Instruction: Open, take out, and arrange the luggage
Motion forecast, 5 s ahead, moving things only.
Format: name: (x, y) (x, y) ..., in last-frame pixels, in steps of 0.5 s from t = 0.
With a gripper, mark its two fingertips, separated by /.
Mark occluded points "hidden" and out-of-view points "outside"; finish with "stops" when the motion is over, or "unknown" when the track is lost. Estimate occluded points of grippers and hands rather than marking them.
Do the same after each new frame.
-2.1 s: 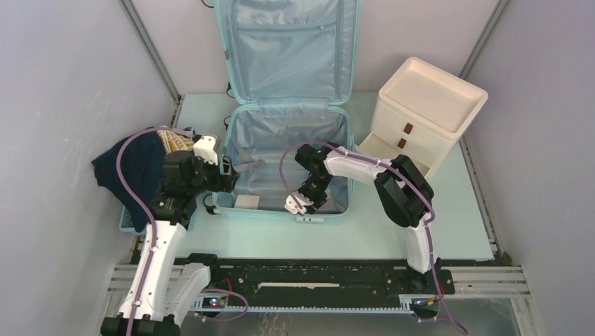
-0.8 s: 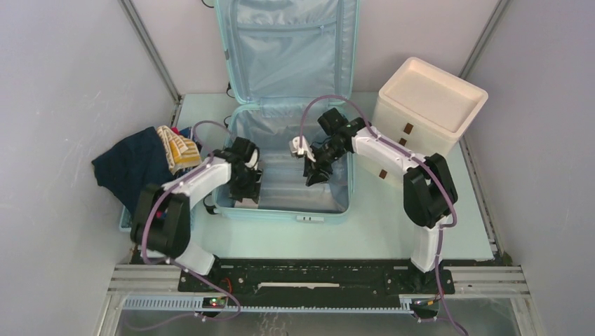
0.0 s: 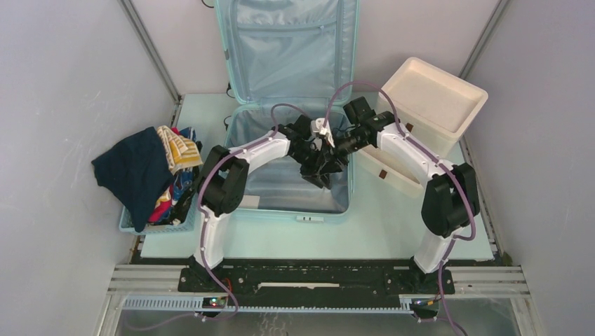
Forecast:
light blue suitcase: (285, 111) (285, 111) (285, 111) (285, 111) (285, 111) (284, 111) (286, 110) (288, 112) (283, 121) (272, 126) (259, 128)
small white box with orange label: (247, 201) (247, 201) (247, 201) (247, 201) (247, 201) (247, 201) (249, 205) (257, 214) (279, 227) (294, 230) (305, 228)
robot's left gripper: (324, 187)/(331, 187) (327, 196)/(334, 197) (275, 136)/(286, 139) (216, 80)/(237, 78) (216, 55)/(229, 50) (228, 43)/(228, 43) (224, 48)/(224, 48) (221, 58)/(221, 58) (210, 87)/(210, 87) (201, 121)/(201, 121) (196, 141)/(196, 141)
robot's right gripper: (318, 174)/(316, 165) (334, 167)/(332, 158) (344, 156)/(345, 145) (344, 157)/(350, 148) (349, 155)/(357, 146) (347, 156)/(354, 151) (344, 165)/(355, 162) (352, 165)/(352, 165) (357, 152)/(357, 152) (344, 138)/(344, 138) (329, 128)/(329, 128)

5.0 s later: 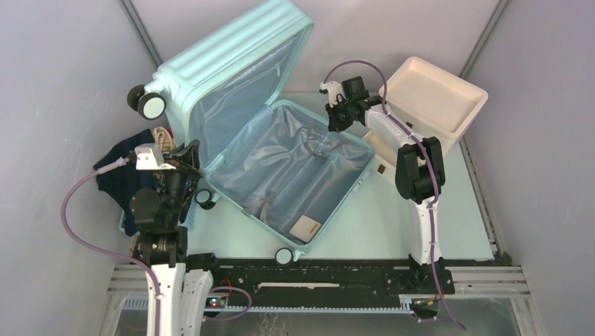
small white box with orange label: (305, 228) (305, 228) (305, 228) (305, 228) (302, 233) (297, 237) (320, 196) (357, 152) (407, 135) (409, 143) hidden
robot's right gripper: (330, 128)/(330, 128) (324, 123)/(335, 103) (310, 207)/(311, 194) (304, 219)/(309, 214) (301, 232)/(311, 225) (303, 233)/(304, 233) (309, 199)/(309, 199) (370, 145)/(370, 145) (419, 135)/(419, 135) (415, 146)/(415, 146) (409, 141)/(409, 141)

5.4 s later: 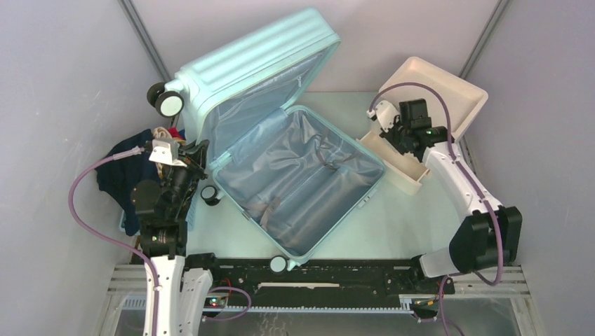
light blue suitcase: (272, 134) (272, 132) (272, 130) (274, 129) (278, 129) (282, 131) (284, 132) (286, 132) (287, 133) (288, 130) (284, 119)
robot's left gripper: (208, 139)/(208, 139) (207, 135)/(207, 135) (207, 134)/(207, 134) (206, 126)/(206, 126) (210, 111)/(210, 111) (209, 99)/(209, 99) (209, 90)/(209, 90) (212, 87)/(212, 87) (212, 85)/(212, 85) (215, 85)/(215, 85) (214, 76)/(214, 76)
robot's right gripper: (400, 142)/(400, 142) (394, 161)/(398, 157) (390, 167)/(398, 160) (384, 169)/(393, 160) (375, 179)/(381, 170) (373, 181)/(379, 171) (373, 181)/(378, 172) (368, 188)/(373, 176) (351, 252)/(338, 227) (339, 241)/(339, 241) (322, 224)/(322, 223)

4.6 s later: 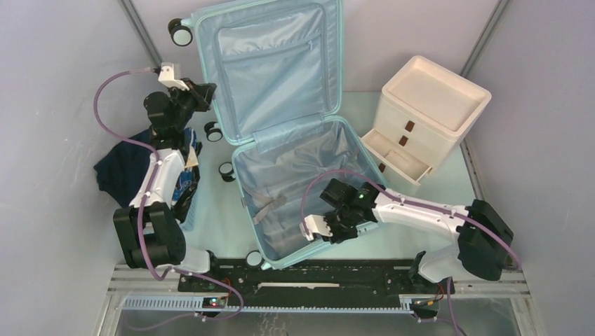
light blue suitcase: (288, 129) (283, 116) (281, 111) stops
cream drawer with brown handle: (394, 162) (394, 162) (394, 162) (394, 162) (394, 162) (394, 162) (395, 160) (402, 153) (405, 149) stops
robot's left gripper: (215, 84)/(215, 84) (214, 74)/(214, 74) (214, 66)/(214, 66) (213, 62)/(214, 62) (209, 66)/(222, 61) (197, 83)/(217, 83) (199, 156)/(226, 159) (198, 164)/(225, 167) (201, 164)/(228, 168) (215, 163)/(238, 166) (208, 151)/(230, 158)
robot's right gripper: (337, 239)/(337, 239) (319, 218)/(319, 218) (315, 211)/(314, 198) (325, 201)/(326, 175) (358, 199)/(362, 173) (385, 174)/(391, 167) (391, 171)/(391, 171) (409, 159)/(411, 159) (413, 158)/(416, 157) (415, 158)/(443, 145) (408, 136)/(436, 122)

